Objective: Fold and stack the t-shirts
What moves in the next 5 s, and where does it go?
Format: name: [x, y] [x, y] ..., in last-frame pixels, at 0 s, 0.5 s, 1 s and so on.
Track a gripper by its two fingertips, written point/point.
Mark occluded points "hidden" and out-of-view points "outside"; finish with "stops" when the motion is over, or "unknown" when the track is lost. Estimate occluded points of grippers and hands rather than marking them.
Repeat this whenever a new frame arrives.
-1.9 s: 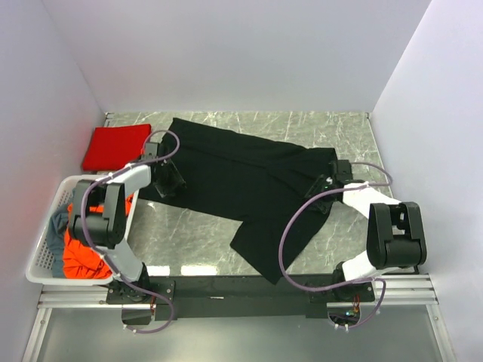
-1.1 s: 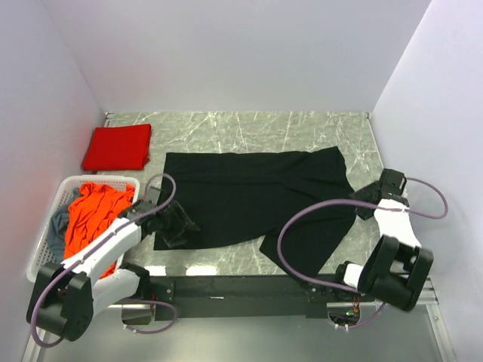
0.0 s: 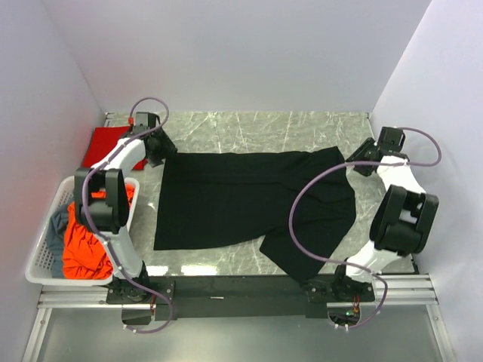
robot's left gripper: [164, 162]/[176, 153] [165, 156]/[177, 148] [166, 156]/[174, 152] [168, 152]/[168, 152] [166, 150]/[166, 150] [161, 149]/[164, 148] [150, 152]/[166, 141] [154, 152]/[173, 141] [160, 175]/[170, 168] [162, 174]/[168, 169] [164, 174]/[164, 174]
robot's right gripper: [346, 160]/[353, 167] [339, 145]/[344, 152] [333, 145]/[338, 151] [333, 148]/[333, 148] [340, 150]/[340, 150] [342, 147]/[343, 150] [345, 135]/[351, 143] [315, 154]/[324, 159] [299, 185]/[308, 189] [300, 191]/[309, 194] [300, 192]/[309, 195]

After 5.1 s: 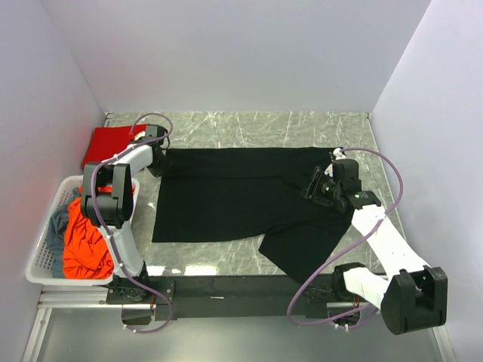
robot's left gripper: [163, 173]/[163, 173] [161, 179]/[161, 179] [155, 181]/[162, 174] [148, 161]/[169, 148] [154, 180]/[177, 172] stops
robot's right gripper: [301, 192]/[309, 195] [301, 193]/[309, 196] [304, 194]/[313, 197] [306, 190]/[315, 192] [305, 190]/[314, 192] [307, 190]/[316, 191] [309, 176]/[318, 177] [314, 163]/[321, 164] [307, 190]/[317, 189] [309, 192]/[315, 191] [313, 174]/[313, 174]

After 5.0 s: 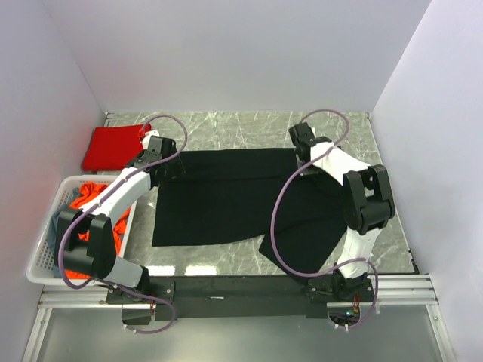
robot's right gripper: [313, 174]/[313, 174] [310, 155]/[317, 153] [306, 164]/[314, 164] [307, 173]/[314, 174] [309, 156]/[316, 157] [303, 163]/[309, 166] [302, 163]/[307, 166] [305, 165]/[305, 165] [306, 174]/[306, 174] [303, 189]/[303, 189] [303, 191]/[303, 191]

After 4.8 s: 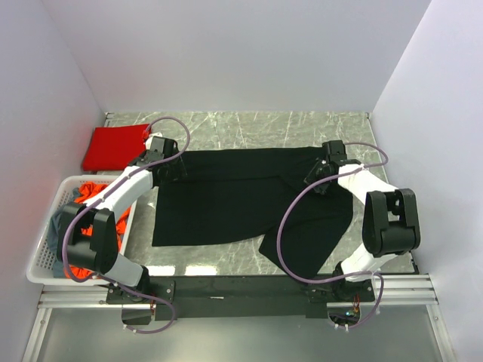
robot's right gripper: [302, 188]/[302, 188] [300, 198]/[300, 198] [303, 191]/[310, 196] [335, 202]/[340, 207] [335, 203]/[339, 207] [335, 202]/[338, 206] [335, 199]/[338, 203] [334, 200]/[337, 204] [336, 203]/[336, 203] [338, 202]/[338, 202] [332, 214]/[334, 216]

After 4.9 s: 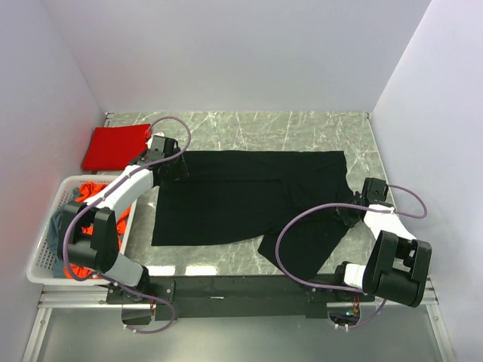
robot's left gripper: [159, 182]/[182, 175] [159, 182]/[182, 175] [159, 182]/[182, 175] [159, 182]/[182, 175] [159, 183]/[182, 176] [159, 183]/[182, 176] [159, 183]/[182, 176] [159, 178]/[182, 170] [167, 164]/[185, 156] [167, 168]/[182, 161] [168, 162]/[179, 157]
robot's right gripper: [333, 215]/[334, 216] [310, 194]/[315, 196] [286, 200]/[290, 201] [287, 203]/[290, 203] [290, 202]/[290, 202] [289, 201]/[289, 201] [284, 199]/[284, 199] [280, 193]/[286, 193] [338, 161]/[346, 165] [336, 164]/[343, 169] [341, 165]/[341, 165]

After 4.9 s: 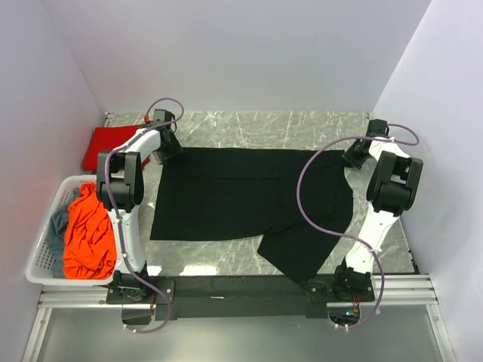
black t-shirt: [260, 201] [266, 191] [268, 186] stops
robot's left gripper: [168, 164]/[179, 158] [173, 154]/[184, 147] [173, 149]/[190, 138] [157, 148]/[178, 134] [156, 220]/[174, 212] [159, 219]/[172, 214] [162, 219]/[172, 214] [169, 216]/[169, 216] stops
robot's right gripper: [340, 165]/[340, 165] [345, 152]/[345, 152] [348, 136]/[353, 141] [341, 135]/[351, 142] [322, 191]/[333, 196] [324, 203]/[335, 209] [326, 204]/[337, 209] [333, 208]/[343, 214] [346, 214]/[353, 221] [344, 209]/[350, 216] [343, 211]/[349, 216]

